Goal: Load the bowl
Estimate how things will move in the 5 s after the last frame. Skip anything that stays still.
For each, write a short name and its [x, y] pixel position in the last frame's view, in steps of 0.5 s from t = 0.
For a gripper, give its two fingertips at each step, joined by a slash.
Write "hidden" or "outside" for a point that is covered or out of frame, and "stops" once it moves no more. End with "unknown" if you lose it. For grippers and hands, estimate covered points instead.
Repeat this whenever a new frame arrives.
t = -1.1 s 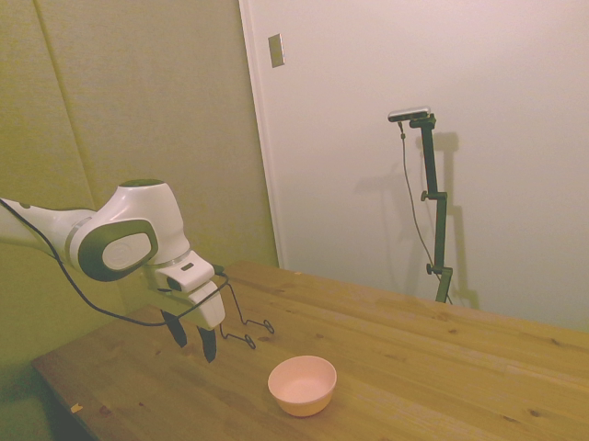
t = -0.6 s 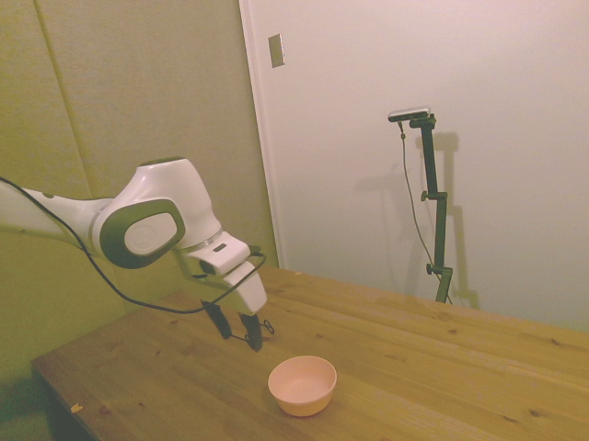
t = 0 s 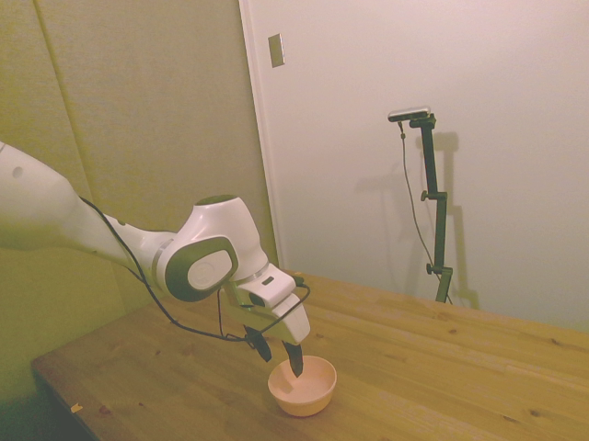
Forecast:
pink bowl: [303, 386] [303, 386] [303, 386] [298, 384] [299, 368] [267, 296] [250, 290] [247, 299] [244, 303] [243, 304] [241, 310]
gripper: [296, 369]/[269, 355] [295, 383]/[269, 369] [286, 383]/[270, 374] [281, 375]/[274, 371] [280, 348]/[280, 348] [257, 283]/[257, 283] [234, 270]/[234, 270] [228, 279]/[228, 279] [231, 281]/[231, 281] [229, 283]/[229, 283] [228, 288]/[228, 288]

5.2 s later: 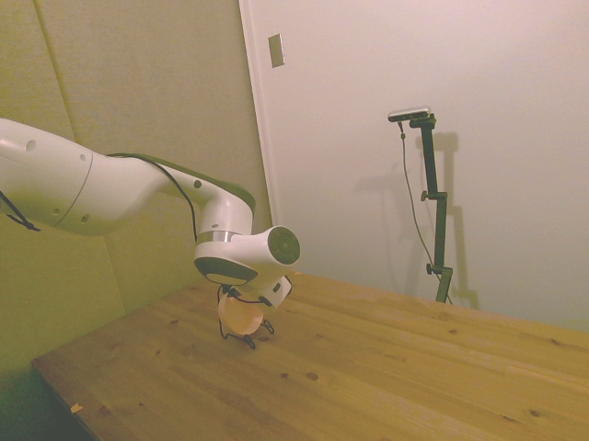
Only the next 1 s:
gripper: [228, 291]/[228, 291] [228, 292]/[228, 292] [235, 287]/[223, 278]

